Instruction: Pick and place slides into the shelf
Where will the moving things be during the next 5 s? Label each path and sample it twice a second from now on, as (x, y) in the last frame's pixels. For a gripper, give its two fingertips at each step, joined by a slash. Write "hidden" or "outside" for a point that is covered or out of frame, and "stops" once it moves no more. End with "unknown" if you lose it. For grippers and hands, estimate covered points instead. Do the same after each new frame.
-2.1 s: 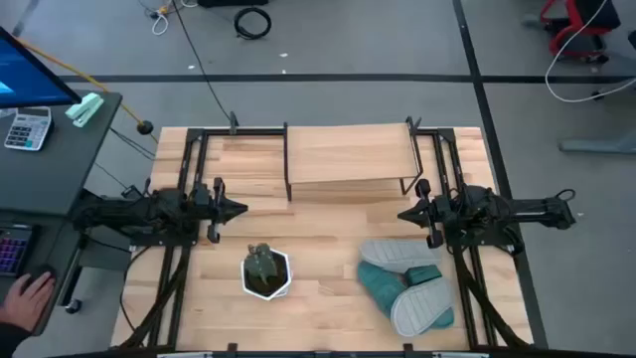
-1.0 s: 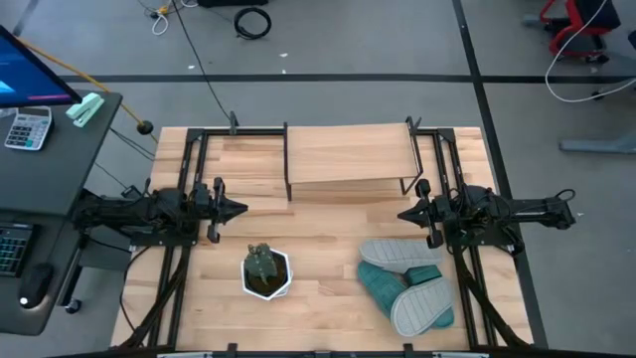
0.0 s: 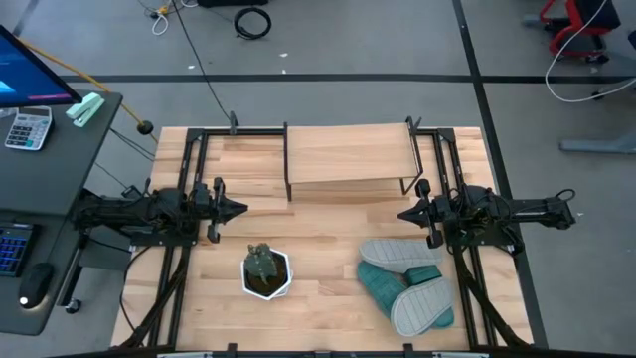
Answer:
robot's left gripper: (248, 207)/(248, 209) (248, 207)/(248, 210) (248, 207)/(248, 210) (248, 207)/(248, 209) (248, 207)/(248, 209) (248, 207)/(248, 210) (248, 207)/(248, 209) (248, 207)/(248, 209) (244, 199)/(243, 200) (240, 185)/(240, 187) (238, 171)/(237, 175)
robot's right gripper: (397, 217)/(397, 216) (397, 217)/(397, 216) (397, 217)/(397, 216) (397, 217)/(397, 216) (397, 217)/(397, 216) (397, 216)/(397, 215) (397, 216)/(397, 215) (397, 216)/(397, 215) (396, 206)/(396, 207) (397, 207)/(397, 207) (423, 202)/(422, 201)

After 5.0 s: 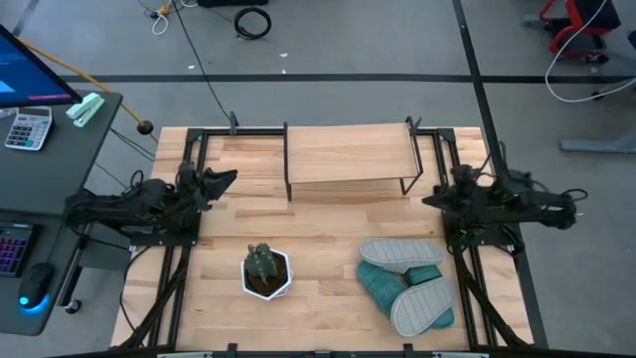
robot's left gripper: (238, 171)/(237, 175) (264, 172)/(267, 179) (268, 175)/(273, 183) (265, 180)/(270, 187) stops
robot's right gripper: (423, 202)/(422, 201) (443, 217)/(442, 216) (439, 236)/(436, 226) (443, 250)/(439, 238) (441, 273)/(435, 261) (443, 301)/(434, 288) (435, 295)/(429, 282) (428, 283)/(423, 270) (420, 266)/(415, 253) (417, 270)/(410, 249) (410, 270)/(406, 250)

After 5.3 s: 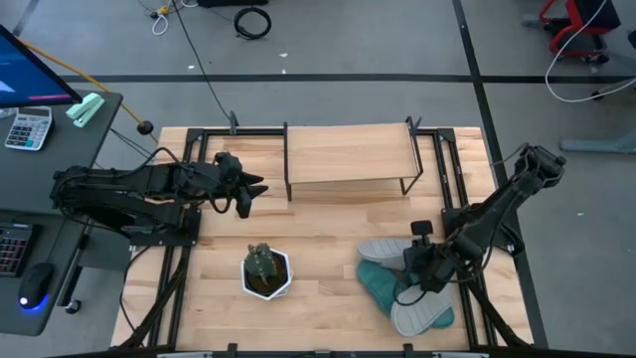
gray slide sandal: (399, 254) (395, 248) (389, 176) (424, 122) (390, 121) (394, 113) (394, 113) (394, 114) (394, 118) (390, 127) (387, 132)
robot's left gripper: (263, 179)/(268, 187) (263, 180)/(268, 187) (263, 180)/(268, 187) (262, 182)/(266, 188) (263, 182)/(266, 187) (263, 182)/(266, 186) (271, 169)/(273, 173) (277, 143)/(280, 148) (296, 135)/(299, 139) (286, 110)/(289, 114) (280, 102)/(284, 106)
robot's right gripper: (408, 260)/(407, 254) (405, 250)/(404, 245) (399, 183)/(401, 178) (429, 134)/(433, 132) (394, 125)/(396, 125) (401, 114)/(402, 115) (398, 114)/(400, 115) (399, 113)/(400, 114) (399, 119)/(400, 119) (393, 127)/(395, 127) (389, 133)/(391, 134)

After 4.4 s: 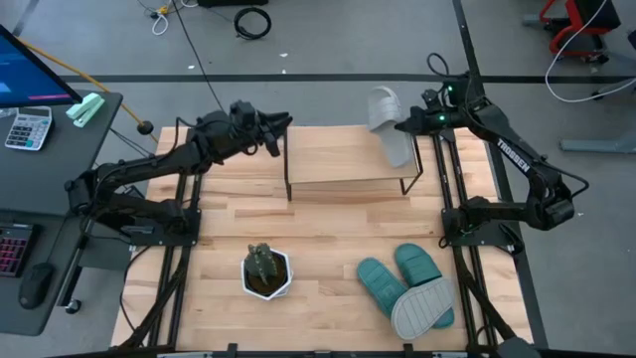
gray slide sandal: (391, 126) (387, 131) (385, 135) (390, 137) stops
robot's left gripper: (288, 113)/(291, 117) (281, 103)/(285, 107) stops
robot's right gripper: (394, 126)/(395, 126) (390, 132)/(392, 133) (389, 135)/(391, 136) (389, 137)/(397, 140) (397, 134)/(406, 138) (403, 139)/(413, 141) (421, 131)/(434, 131) (417, 136)/(430, 135) (413, 136)/(425, 134) (415, 127)/(427, 126) (409, 127)/(420, 126)

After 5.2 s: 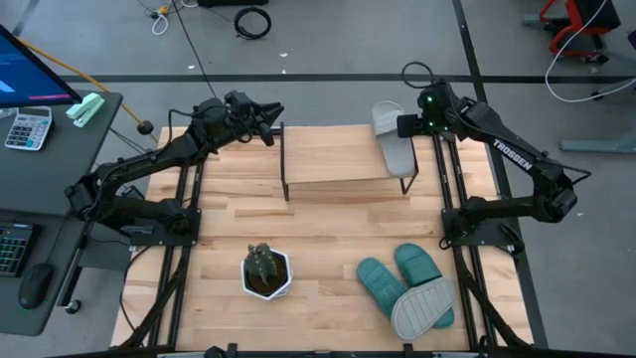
robot's right gripper: (406, 125)/(417, 124) (407, 127)/(418, 126) (403, 129)/(414, 127) (408, 126)/(418, 123) (400, 132)/(404, 119) (393, 141)/(394, 123) (389, 134)/(390, 120) (389, 121)/(389, 120) (391, 118)/(391, 118) (392, 126)/(393, 117) (403, 125)/(406, 111)

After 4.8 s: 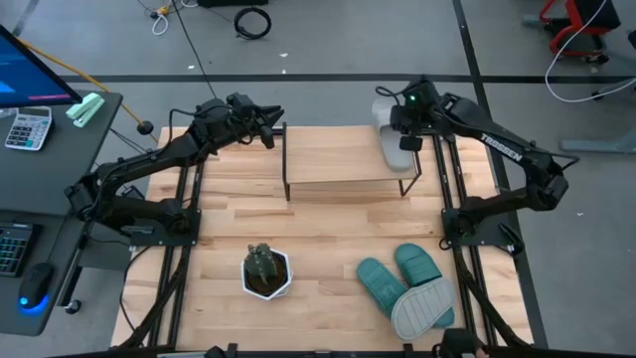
gray slide sandal: (422, 308) (422, 308) (422, 308) (422, 308) (422, 308) (422, 308) (422, 309) (417, 311) (422, 306) (402, 216) (386, 144)
robot's left gripper: (280, 108)/(283, 111) (280, 108)/(283, 111) (284, 113)/(287, 116) (295, 131)/(298, 137) (300, 142)/(302, 150) stops
robot's right gripper: (400, 122)/(402, 109) (408, 151)/(414, 139) (418, 208)/(417, 196) (415, 253)/(413, 244) (423, 285)/(419, 277) (419, 296)/(412, 285) (418, 310)/(406, 290) (414, 307)/(407, 296) (418, 304)/(415, 299) (383, 227)/(383, 221) (392, 124)/(396, 119)

